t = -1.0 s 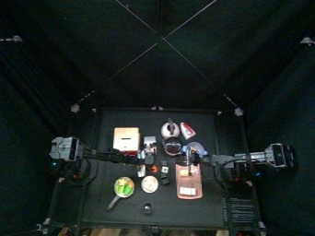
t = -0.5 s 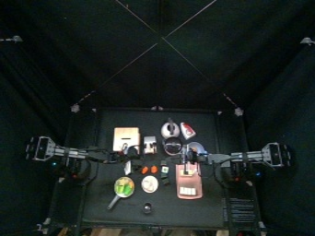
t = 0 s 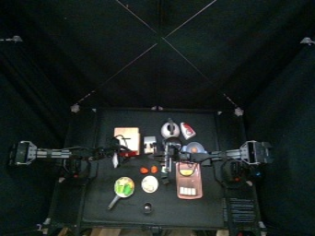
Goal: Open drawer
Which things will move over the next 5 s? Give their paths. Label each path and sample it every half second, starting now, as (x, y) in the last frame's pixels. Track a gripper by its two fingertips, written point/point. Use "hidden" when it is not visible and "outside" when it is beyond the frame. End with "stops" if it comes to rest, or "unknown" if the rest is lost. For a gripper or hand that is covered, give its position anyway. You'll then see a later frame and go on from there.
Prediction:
robot's left gripper: (133, 151)/(135, 160) (127, 147)/(131, 153) (124, 152)/(128, 158) (123, 154)/(126, 159) (124, 154)/(128, 158) (123, 153)/(128, 156) (124, 153)/(130, 155) (124, 153)/(131, 153) (126, 153)/(130, 153) (126, 156)/(131, 156) (126, 162)/(131, 162)
robot's right gripper: (153, 158)/(153, 157) (138, 158)/(138, 157) (136, 141)/(136, 141) (134, 130)/(134, 129) (131, 133)/(131, 133) stops

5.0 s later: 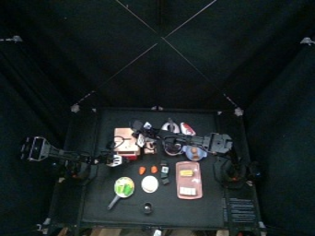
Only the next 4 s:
red-fronted wooden drawer: (127, 148) (127, 155) (127, 155) (126, 156) (126, 157) (125, 158) stops
robot's left gripper: (126, 162)/(131, 162) (125, 167)/(129, 168) (124, 160)/(128, 161) (123, 166)/(128, 166) (122, 170)/(127, 170) (120, 175)/(124, 175) stops

